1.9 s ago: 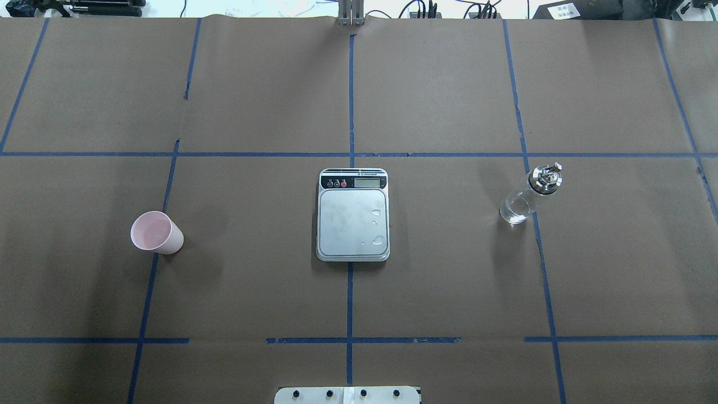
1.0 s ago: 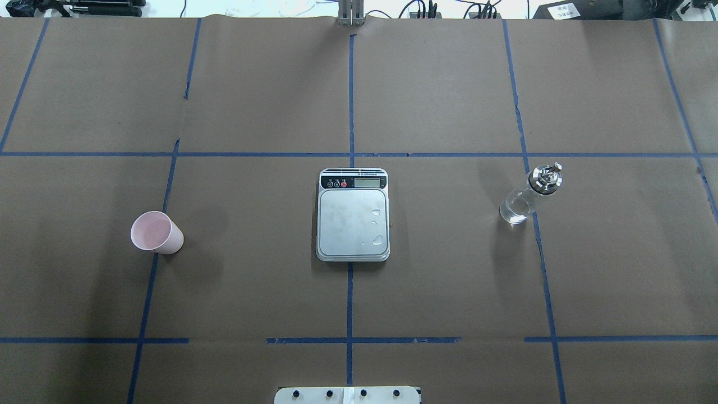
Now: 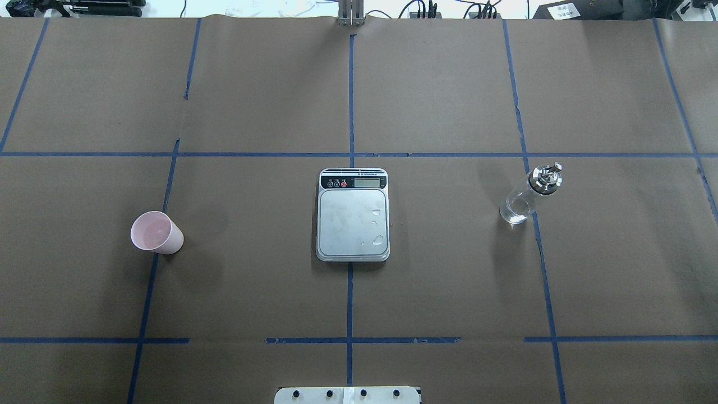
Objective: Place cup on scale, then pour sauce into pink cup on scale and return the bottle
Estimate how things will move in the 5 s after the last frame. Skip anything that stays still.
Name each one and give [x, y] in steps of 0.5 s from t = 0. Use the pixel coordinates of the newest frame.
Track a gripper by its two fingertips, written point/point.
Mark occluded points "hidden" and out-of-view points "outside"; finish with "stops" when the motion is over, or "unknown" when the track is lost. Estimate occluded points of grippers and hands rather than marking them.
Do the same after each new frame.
pink cup: [157, 232] [157, 232] [157, 232] [157, 232] [157, 232] [158, 233] [181, 226] [236, 207] [337, 194] [348, 197] [354, 202]
left gripper: outside outside [98, 176]/[98, 171] [134, 211]/[134, 205] [146, 226]/[146, 220] [145, 232]/[145, 227] [169, 222]/[169, 218] [233, 200]/[233, 196] [343, 181]/[343, 176] [355, 183]/[355, 179] [361, 187]/[361, 183]

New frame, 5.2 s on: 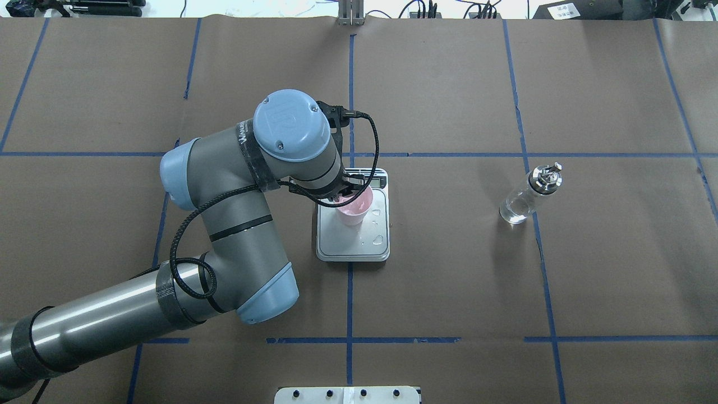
left gripper: [361, 189]/[361, 184] [360, 191]/[360, 186] [349, 193]/[349, 184] [254, 182]/[257, 173] [131, 156]/[134, 148] outside outside outside outside outside outside
right gripper: outside outside outside outside [673, 131]/[676, 123] [612, 157]/[621, 148] [565, 186]/[582, 178] [528, 212]/[552, 206] [501, 228]/[533, 225] [509, 213]/[548, 214] [511, 207]/[550, 207]

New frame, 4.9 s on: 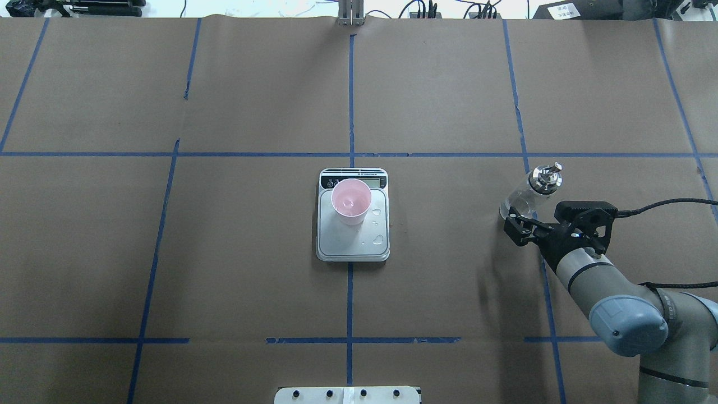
clear glass bottle with metal spout: [530, 195] [530, 195] [530, 195] [530, 195] [530, 195] [530, 195] [530, 195] [528, 191] [527, 187] [522, 181] [512, 177]
right gripper: [510, 209]/[550, 209] [512, 202]/[552, 203] [512, 198]/[553, 199] [512, 195]/[553, 195] [511, 192]/[552, 192] [510, 188]/[551, 189] [509, 185]/[550, 186] [509, 179]/[547, 182] [508, 173]/[545, 177] [504, 167]/[540, 171] [492, 164]/[530, 167]

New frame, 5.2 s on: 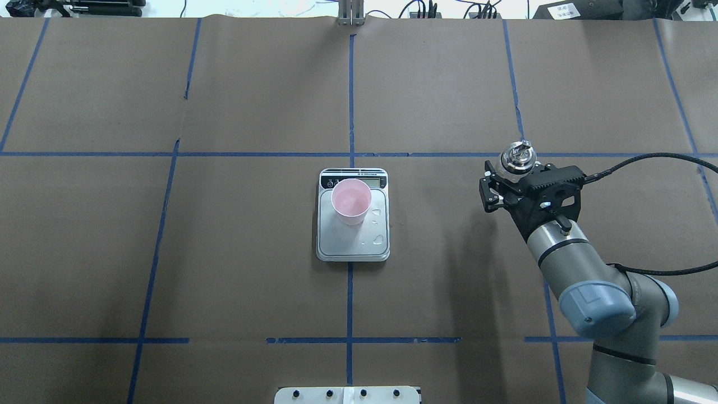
clear glass bottle with metal spout: [508, 175] [486, 161] [465, 146] [445, 134] [446, 141] stops
right gripper: [488, 163]/[526, 166] [469, 154]/[502, 147] [449, 145]/[477, 127] [432, 138]/[455, 111] [436, 148]/[447, 118] [436, 154]/[440, 123] [431, 155]/[434, 125] [427, 157]/[430, 127] stops

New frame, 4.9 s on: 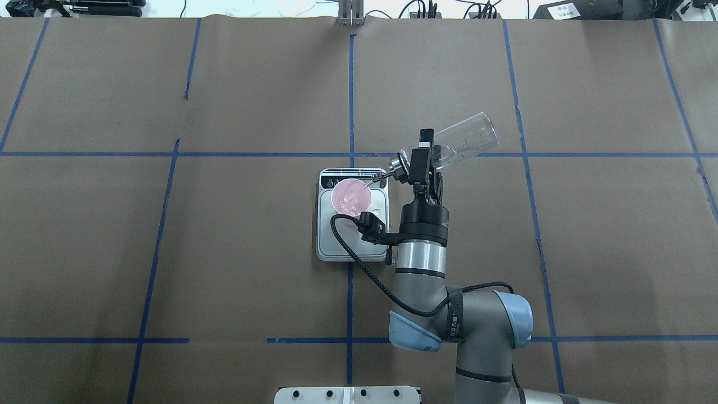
clear glass bottle with metal spout: [444, 146] [444, 146] [444, 146] [440, 149] [432, 154] [412, 165] [407, 167] [436, 162] [476, 169] [520, 185] [540, 186]
right gripper: [425, 159]/[427, 131] [425, 159]/[427, 131] [425, 158]/[427, 130] [425, 159]/[427, 131] [419, 160]/[425, 132] [400, 164]/[420, 137] [390, 157]/[425, 136] [415, 149]/[457, 146] [457, 156]/[495, 158] [503, 169]/[538, 176] [524, 170]/[557, 178]

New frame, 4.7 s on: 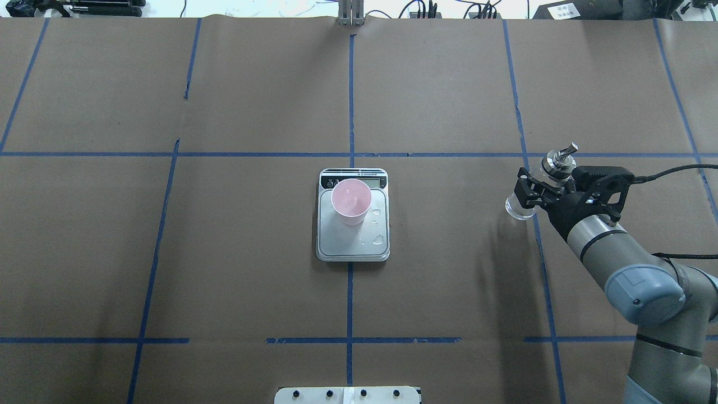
right gripper: [523, 169]/[556, 177] [525, 170]/[558, 178] [527, 170]/[560, 179] [524, 173]/[558, 181] [518, 177]/[553, 184] [517, 178]/[555, 184] [514, 180]/[561, 184] [512, 184]/[564, 187] [511, 204]/[561, 203] [512, 224]/[559, 218] [549, 231]/[598, 222]

